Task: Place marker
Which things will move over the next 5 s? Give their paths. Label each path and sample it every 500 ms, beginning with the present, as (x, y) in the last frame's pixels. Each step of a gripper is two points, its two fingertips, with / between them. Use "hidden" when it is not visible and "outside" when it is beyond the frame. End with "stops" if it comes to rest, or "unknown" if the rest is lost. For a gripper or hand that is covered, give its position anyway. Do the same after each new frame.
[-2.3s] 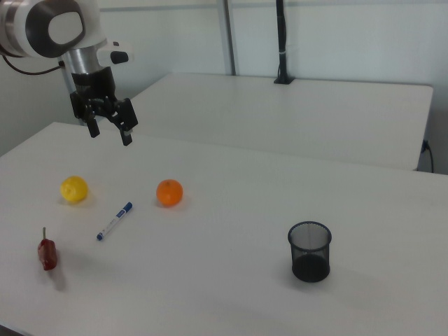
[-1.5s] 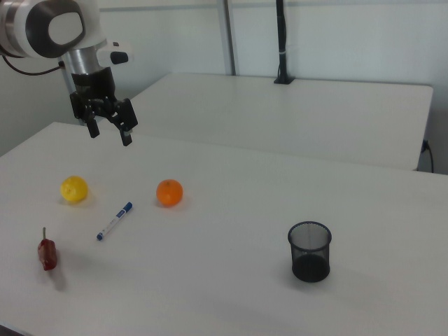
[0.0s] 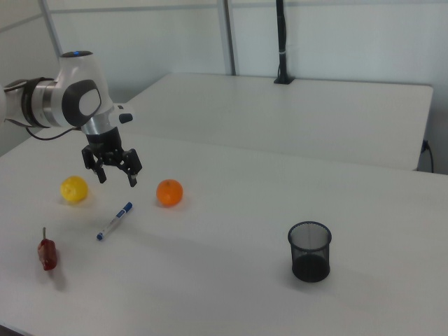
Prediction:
blue and white marker: (115, 221) (115, 221) (115, 221) (116, 220) (118, 211) (117, 193) (111, 164) (118, 147) (162, 135) (234, 149) (292, 170)
gripper: (132, 185)/(104, 182) (130, 202)/(104, 198) (130, 220)/(107, 218) (122, 220)/(116, 219) (122, 219)/(116, 218) (126, 191)/(120, 190) (120, 164)/(114, 162) (128, 144)/(122, 142) (166, 133)/(160, 130) (253, 139)/(246, 135) (311, 165)/(304, 161)

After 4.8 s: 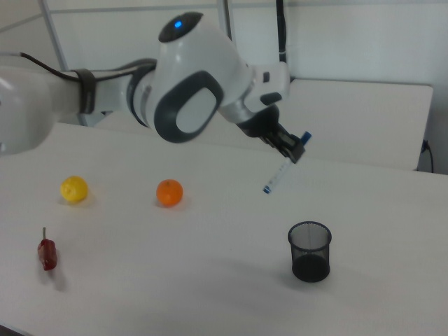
blue and white marker: (287, 162) (303, 187) (318, 210) (317, 220) (317, 231) (316, 244) stops
gripper: (298, 159)/(291, 155) (328, 179)/(322, 175) (329, 206)/(322, 202) (327, 217)/(320, 213) (332, 222)/(312, 210) (336, 203)/(307, 187) (294, 168)/(265, 153) (208, 146)/(181, 132) (149, 136)/(122, 125) (143, 140)/(114, 131) (157, 141)/(125, 135)

